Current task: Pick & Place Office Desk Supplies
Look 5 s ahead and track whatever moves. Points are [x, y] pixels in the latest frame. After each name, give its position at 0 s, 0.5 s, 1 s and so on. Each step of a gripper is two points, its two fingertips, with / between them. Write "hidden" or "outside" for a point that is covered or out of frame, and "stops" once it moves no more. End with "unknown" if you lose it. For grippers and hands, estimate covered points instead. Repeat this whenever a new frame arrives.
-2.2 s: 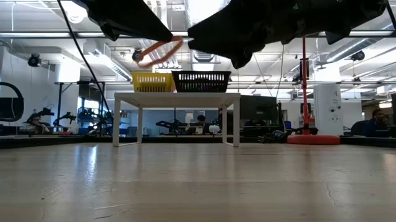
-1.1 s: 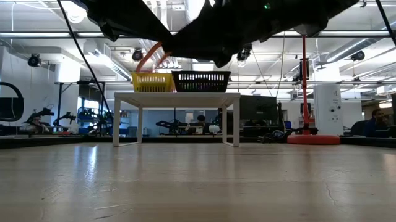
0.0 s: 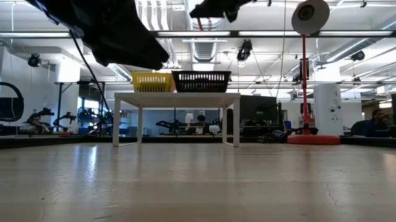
robot's left gripper: [162, 67]/[167, 59] [162, 67]/[167, 60] [162, 68]/[167, 61] [161, 70]/[166, 62] [160, 76]/[166, 68] [165, 75]/[172, 67] [165, 74]/[172, 66] [166, 73]/[173, 65] [167, 74]/[174, 67] [159, 64]/[159, 64] [119, 46]/[119, 46]
robot's right gripper: [190, 15]/[190, 15] [196, 70]/[196, 70] [215, 67]/[219, 70] [249, 50]/[249, 55] [296, 31]/[292, 37] [299, 35]/[299, 35] [304, 53]/[304, 53] [316, 58]/[316, 58] [310, 64]/[310, 64] stops

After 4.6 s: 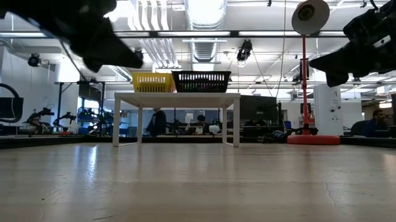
robot's left gripper: [146, 64]/[146, 64] [118, 55]/[118, 55] [103, 82]/[102, 82] [95, 100]/[94, 99] [93, 48]/[92, 48] stops
robot's right gripper: [310, 65]/[310, 65] [310, 65]/[310, 65] [310, 65]/[310, 65] [310, 65]/[310, 65] [310, 65]/[310, 65] [310, 65]/[310, 65] [310, 65]/[310, 65] [310, 65]/[310, 65] [319, 51]/[318, 51] [324, 47]/[324, 47] [324, 49]/[323, 49]

